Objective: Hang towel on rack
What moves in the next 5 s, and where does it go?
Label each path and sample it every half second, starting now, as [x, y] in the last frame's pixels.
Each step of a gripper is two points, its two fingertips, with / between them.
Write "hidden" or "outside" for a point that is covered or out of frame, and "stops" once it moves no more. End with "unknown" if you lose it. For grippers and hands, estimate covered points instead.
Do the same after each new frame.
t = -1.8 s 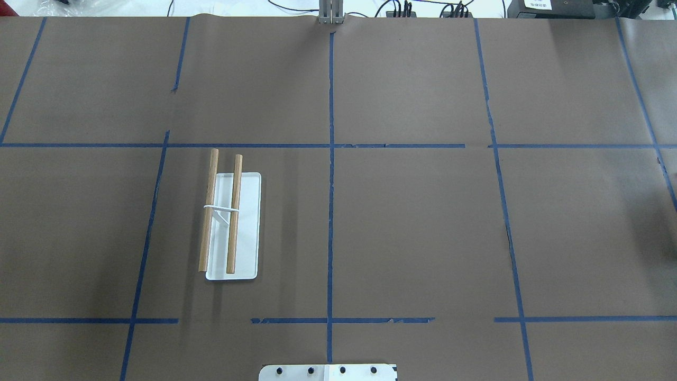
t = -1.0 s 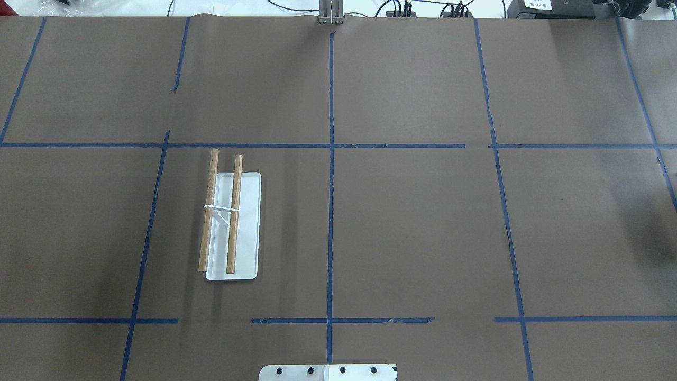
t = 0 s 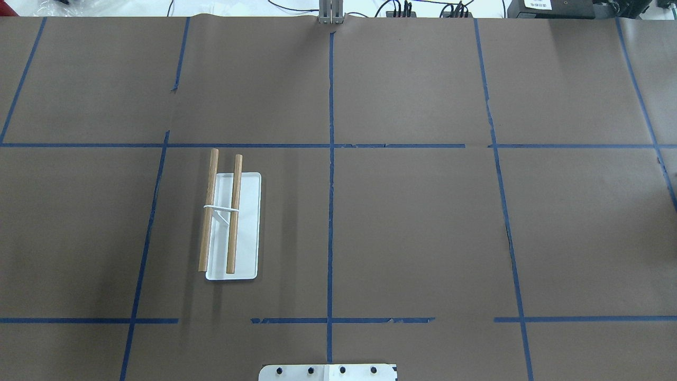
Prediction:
purple towel: hidden hidden hidden hidden [665, 136] [624, 73] [540, 42] [465, 43] [398, 46] [350, 49] [342, 51]
robot's left gripper: outside outside outside outside outside outside outside/[21, 66] [81, 83]/[115, 61] [165, 102]/[189, 64] [204, 95]/[219, 44] [266, 110]/[273, 52]
robot's right gripper: outside outside outside outside outside [655, 26]/[657, 27] outside outside [386, 0]/[387, 4] [368, 8]/[367, 12] [357, 14]/[356, 17]

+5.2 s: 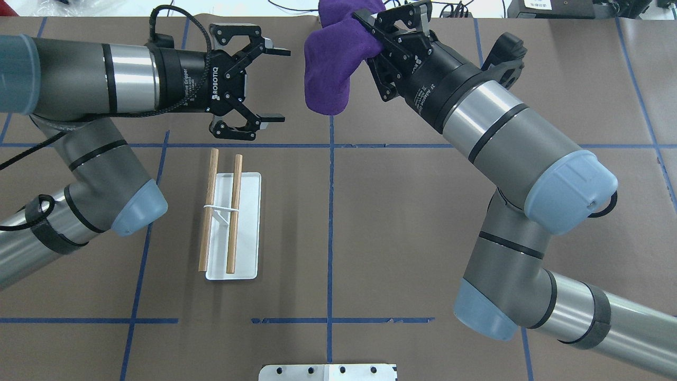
purple towel: [338, 52] [338, 52] [339, 52] [341, 51] [343, 51] [345, 51] [350, 56] [350, 77] [343, 108] [334, 132] [320, 141]
robot's left gripper: [283, 115]/[288, 56] [303, 118]/[307, 59] [312, 112]/[315, 52] [315, 109]/[317, 53] [319, 96]/[321, 67] [321, 83]/[321, 81] [321, 83]/[321, 81] [320, 83]/[320, 82] [319, 83]/[319, 81] [314, 82]/[314, 81] [297, 88]/[297, 86]
robot's right gripper: [356, 14]/[355, 18] [356, 12]/[355, 16] [356, 12]/[355, 15] [355, 13]/[355, 16] [355, 13]/[355, 16] [356, 15]/[355, 19] [359, 10]/[355, 27] outside/[366, 47] outside/[407, 58] [454, 18]/[449, 68] [468, 46]/[482, 79]

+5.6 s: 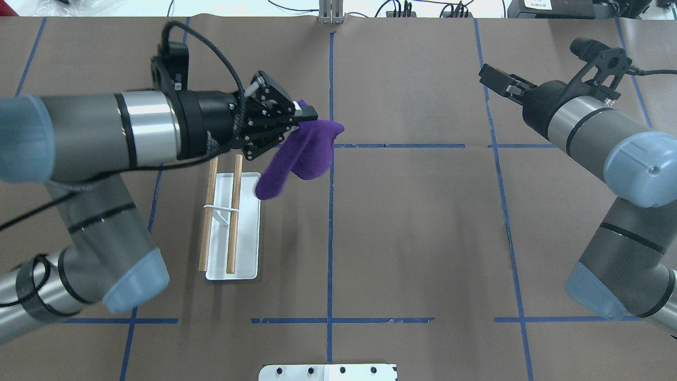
purple towel: [303, 151] [336, 202] [292, 209] [245, 214] [221, 204] [216, 201] [228, 208] stops
robot's left gripper: [314, 114]/[314, 113] [323, 156]/[324, 155] [288, 170]/[289, 169] [213, 169]/[214, 169] [149, 158]/[151, 158] [135, 163]/[137, 163] [130, 169]/[155, 166] [100, 159]/[147, 160] [34, 127]/[83, 136] outside outside
robot's right gripper: [480, 70]/[516, 85] [503, 75]/[545, 82] [550, 75]/[596, 76] [612, 88]/[661, 78] [646, 99]/outside [654, 105]/outside [658, 111]/outside [672, 139]/outside outside [673, 144]/outside [672, 139]/outside

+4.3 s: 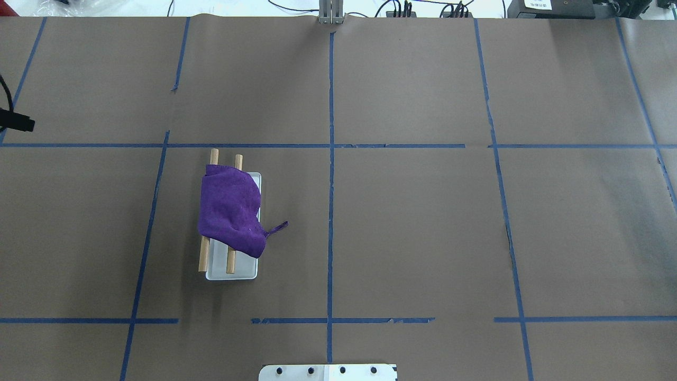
robot's left gripper: outside/[25, 127] outside outside outside outside outside outside stops
robot's right gripper: [674, 145]/outside [672, 141]/outside outside outside outside outside outside outside outside outside outside

